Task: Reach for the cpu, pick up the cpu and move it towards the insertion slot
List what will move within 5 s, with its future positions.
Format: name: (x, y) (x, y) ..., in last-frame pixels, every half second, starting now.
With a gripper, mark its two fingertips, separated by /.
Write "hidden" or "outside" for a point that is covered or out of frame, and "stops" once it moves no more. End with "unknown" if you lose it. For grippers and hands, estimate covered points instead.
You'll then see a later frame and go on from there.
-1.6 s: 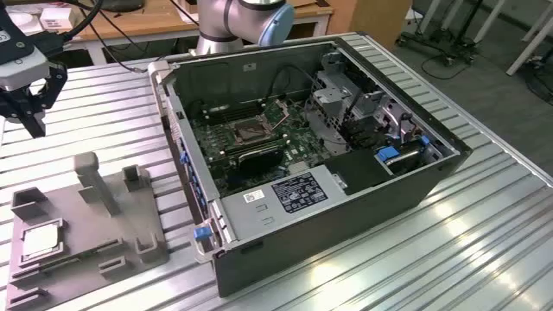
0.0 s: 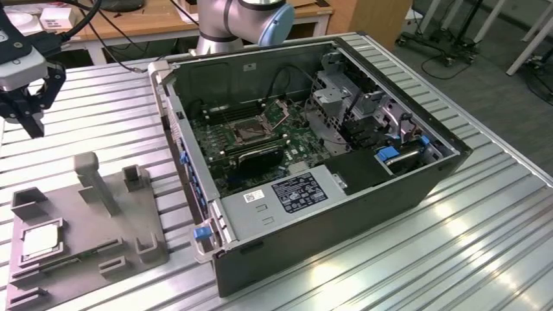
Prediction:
black two-finger gripper: (35, 136)/(41, 135) (34, 137)/(40, 135) (33, 137)/(39, 135) (32, 137)/(38, 136) (31, 138)/(36, 136) (29, 138)/(35, 136) (26, 139)/(31, 137) (22, 139)/(27, 137) stops

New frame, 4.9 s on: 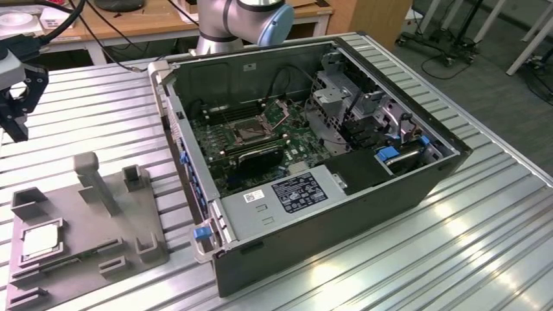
black two-finger gripper: (19, 141)/(24, 139) (18, 141)/(23, 139) (17, 141)/(22, 140) (16, 142)/(22, 140) (16, 142)/(22, 140) (13, 145)/(19, 143) (9, 149)/(15, 147) (5, 152)/(9, 151) (1, 156)/(5, 154) (2, 156)/(7, 155) (6, 156)/(10, 155)

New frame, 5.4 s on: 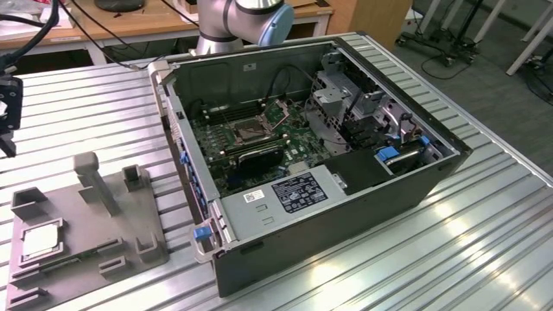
black two-finger gripper: (10, 156)/(13, 155) (11, 156)/(14, 155) (12, 156)/(15, 155) (13, 156)/(16, 155) (13, 157)/(16, 155) (13, 159)/(17, 158) (14, 166)/(18, 164) (16, 169)/(19, 168) (18, 171)/(21, 169) stops

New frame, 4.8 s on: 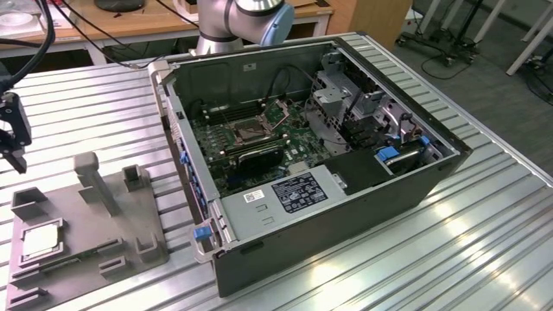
black two-finger gripper: (21, 173)/(24, 171) (21, 174)/(24, 172) (21, 175)/(24, 174) (21, 177)/(24, 175) (21, 178)/(24, 176) (21, 180)/(24, 178) (21, 182)/(24, 180) (21, 183)/(25, 181) (22, 184)/(25, 182) stops

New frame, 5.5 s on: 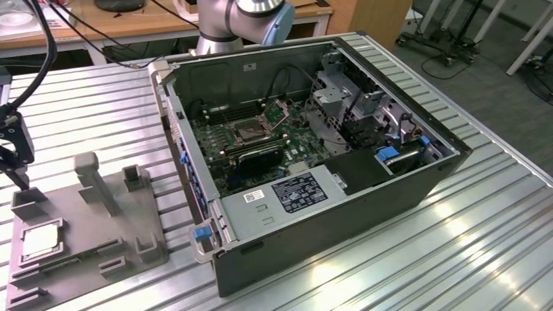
black two-finger gripper: (23, 189)/(27, 187) (23, 190)/(27, 188) (23, 190)/(27, 188) (23, 190)/(27, 188) (28, 193)/(32, 191) (32, 197)/(36, 195) (36, 201)/(40, 199) (39, 204)/(43, 203) (43, 208)/(46, 206) (46, 211)/(49, 210) (49, 215)/(53, 213)

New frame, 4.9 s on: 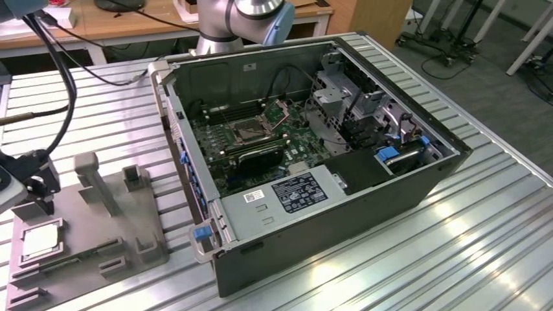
black two-finger gripper: (48, 214)/(52, 213) (52, 217)/(55, 215) (54, 221)/(58, 219) (57, 224)/(60, 222) (59, 226)/(63, 224) (62, 228)/(65, 227) (63, 229)/(67, 228) stops

